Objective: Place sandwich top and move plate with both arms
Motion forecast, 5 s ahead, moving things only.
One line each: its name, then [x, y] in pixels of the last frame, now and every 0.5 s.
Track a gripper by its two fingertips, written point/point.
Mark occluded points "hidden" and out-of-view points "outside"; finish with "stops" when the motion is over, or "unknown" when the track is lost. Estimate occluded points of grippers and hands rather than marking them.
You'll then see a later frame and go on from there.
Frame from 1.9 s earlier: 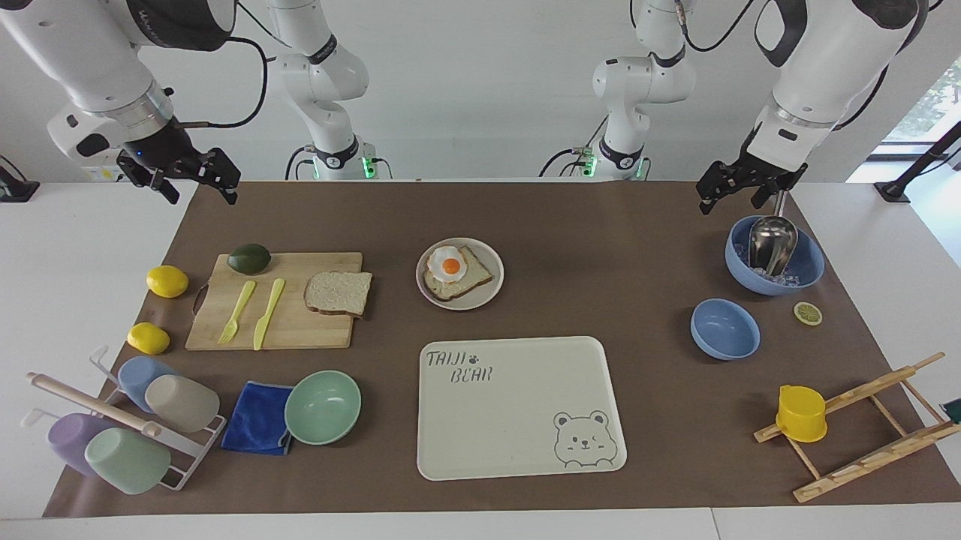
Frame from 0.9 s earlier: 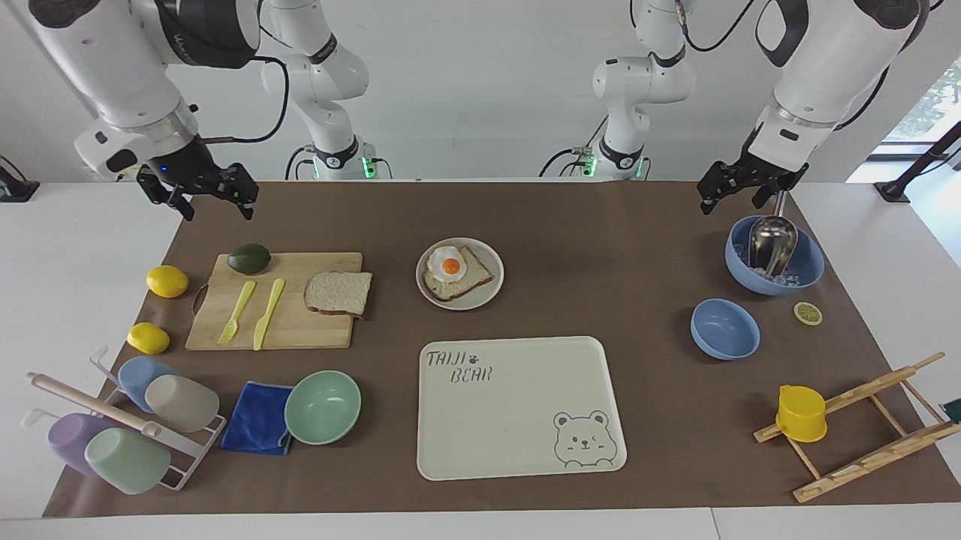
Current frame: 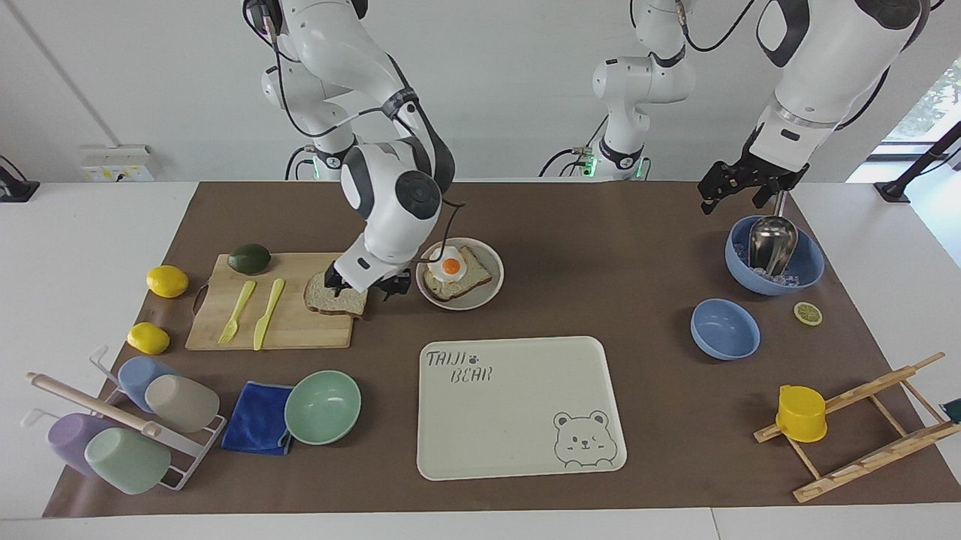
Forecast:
plain bread slice: [338, 293] [338, 293] [338, 293] [338, 293] [338, 293] [335, 293] [344, 292] [388, 268] [429, 254] [440, 265] [443, 269]
robot's right gripper: [337, 293]/[381, 297] [346, 304]/[385, 309] [339, 296]/[378, 303] [337, 289]/[375, 296] [336, 288]/[372, 295] [344, 289]/[358, 292] [346, 284]/[351, 285] [392, 257]/[396, 258] [443, 240]/[446, 241] [445, 259]/[448, 260] [454, 263]/[458, 264]

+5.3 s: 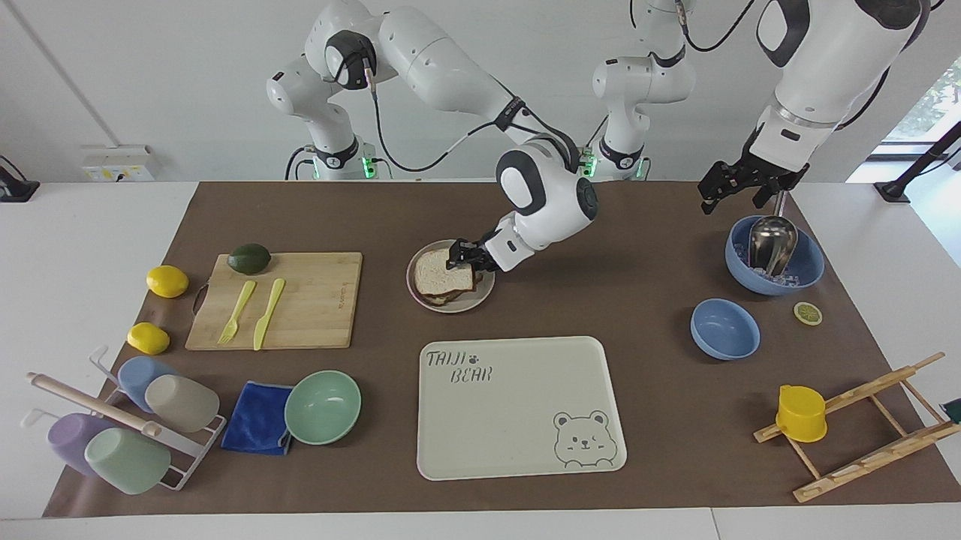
robot's left gripper: [709, 210]/[757, 204] [707, 208]/[755, 202] [704, 207]/[751, 202] [691, 217]/[736, 215] [636, 248]/[677, 246] [565, 290]/[603, 287] [516, 300]/[553, 300] [492, 286]/[527, 289] [486, 278]/[514, 281] [487, 277]/[507, 279] [487, 276]/[499, 277]
robot's right gripper: [449, 267]/[464, 271] [440, 249]/[479, 259] [424, 258]/[467, 267] [291, 244]/[344, 253] [243, 212]/[297, 218] [218, 193]/[270, 196] [222, 196]/[273, 199] [205, 199]/[258, 200] [179, 203]/[233, 204] [188, 204]/[242, 205] [181, 203]/[234, 205]

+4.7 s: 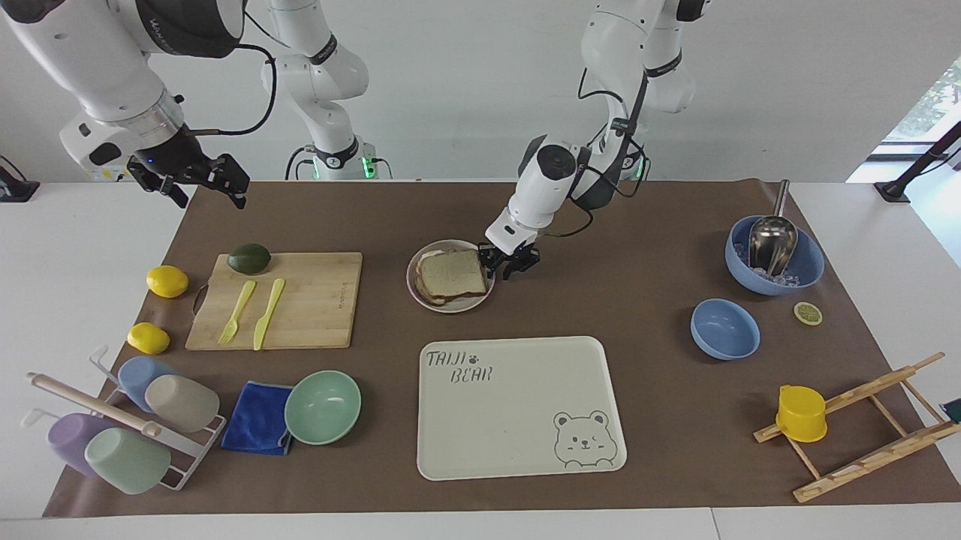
plain bread slice: [452, 273] [452, 273] [452, 273] [474, 289] [504, 324] [515, 376] [519, 402] stops
round white plate: [451, 276] [451, 276] [451, 276] [471, 291] [499, 325] [508, 376] [513, 402] stops
bread slice with egg topping: [449, 279] [449, 279] [449, 279] [469, 294] [496, 328] [505, 379] [509, 405] stops
fried egg: hidden hidden hidden hidden [480, 316] [487, 367] [490, 393] stops
robot's left gripper: [486, 276]/[501, 277] [483, 273]/[496, 275] [489, 274]/[490, 275] [514, 282]/[515, 282] [555, 308]/[556, 308] [555, 366]/[557, 365] [555, 382]/[556, 382] [548, 384]/[562, 378] [573, 380]/[605, 366] [677, 341]/[708, 323] [715, 320]/[744, 300]

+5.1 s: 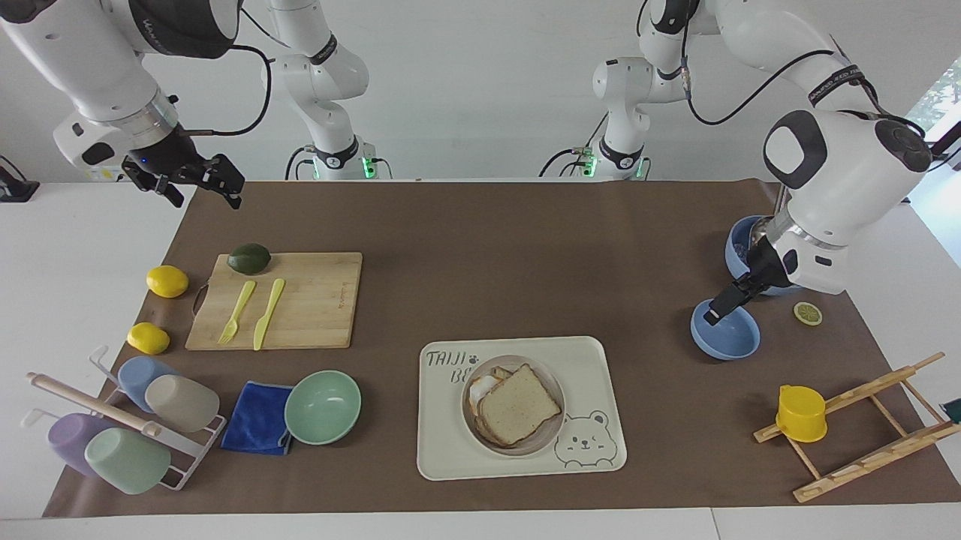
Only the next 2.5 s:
robot's left gripper: [717, 319]/[745, 299] [744, 279]/[779, 262] [760, 205]/[799, 190] [738, 181]/[782, 172] [738, 192]/[782, 184] [739, 192]/[786, 185]

